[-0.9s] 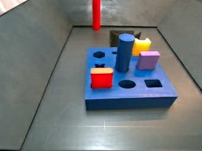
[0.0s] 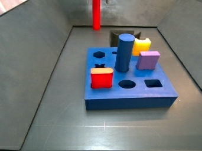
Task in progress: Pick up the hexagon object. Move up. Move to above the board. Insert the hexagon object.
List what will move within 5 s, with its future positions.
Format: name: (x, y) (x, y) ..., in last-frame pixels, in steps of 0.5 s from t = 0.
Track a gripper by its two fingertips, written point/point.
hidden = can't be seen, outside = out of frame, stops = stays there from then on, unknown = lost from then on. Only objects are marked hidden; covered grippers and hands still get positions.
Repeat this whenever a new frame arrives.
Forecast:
red hexagonal peg: (97, 13) (97, 13) (97, 13) (97, 13) (97, 14) (97, 12) (96, 9) (94, 5) (90, 1) hidden (90, 0)
gripper: (107, 4)/(90, 4) (108, 6)/(92, 7) (106, 7)/(91, 7) (101, 8)/(94, 8) (101, 8)/(94, 8) (101, 8)/(94, 8) outside outside outside outside outside

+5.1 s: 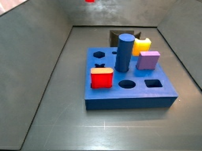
red hexagonal peg: (90, 0) (92, 2) (95, 4) (97, 8) (98, 14) (100, 20) (100, 25) (100, 29) (100, 31) (99, 32) (98, 35)
gripper: outside outside outside outside outside (108, 4)/(94, 4) (108, 20)/(95, 20) (108, 22)/(95, 23) (107, 22)/(94, 23) (107, 23)/(94, 24) (105, 26)/(92, 27)

